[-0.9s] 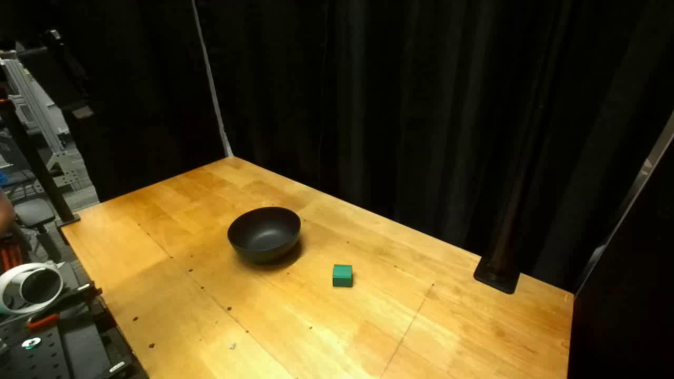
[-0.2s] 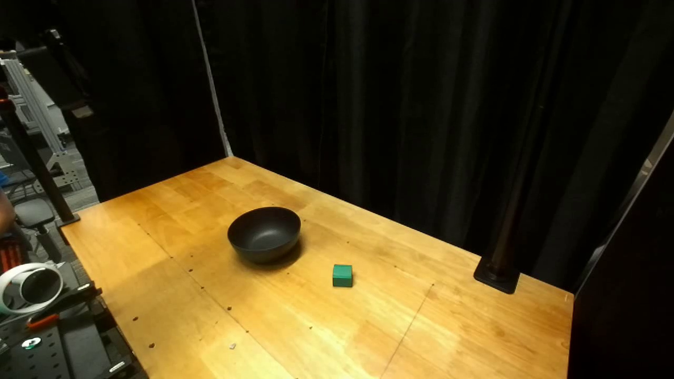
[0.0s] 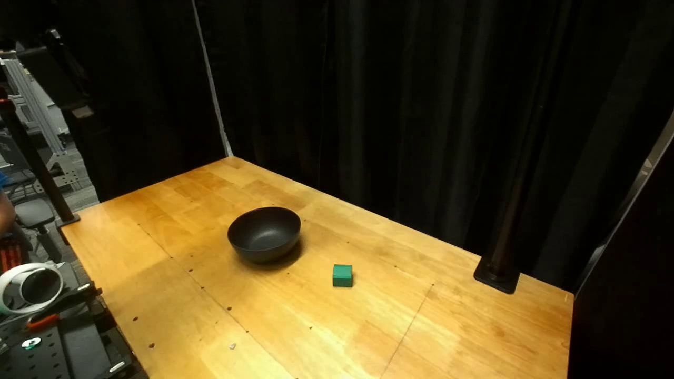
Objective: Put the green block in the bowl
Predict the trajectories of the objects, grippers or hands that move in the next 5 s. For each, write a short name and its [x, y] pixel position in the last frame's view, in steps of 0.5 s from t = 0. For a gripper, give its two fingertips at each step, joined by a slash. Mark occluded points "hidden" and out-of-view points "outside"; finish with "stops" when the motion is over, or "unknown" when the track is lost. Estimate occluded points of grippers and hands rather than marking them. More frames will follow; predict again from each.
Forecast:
green block: [342, 276] [342, 276] [342, 276] [342, 276] [342, 276] [342, 276] [342, 276] [342, 276] [342, 276] [347, 273] [338, 253]
gripper: [102, 130]/[101, 111] [151, 140]/[151, 124] [232, 182]/[237, 164] [307, 218]/[310, 196] [321, 222]/[323, 200] [320, 223]/[322, 201] [315, 254]/[319, 229] [320, 277]/[323, 248] [338, 295]/[339, 266] [346, 288]/[346, 274] [342, 269]/[343, 256]

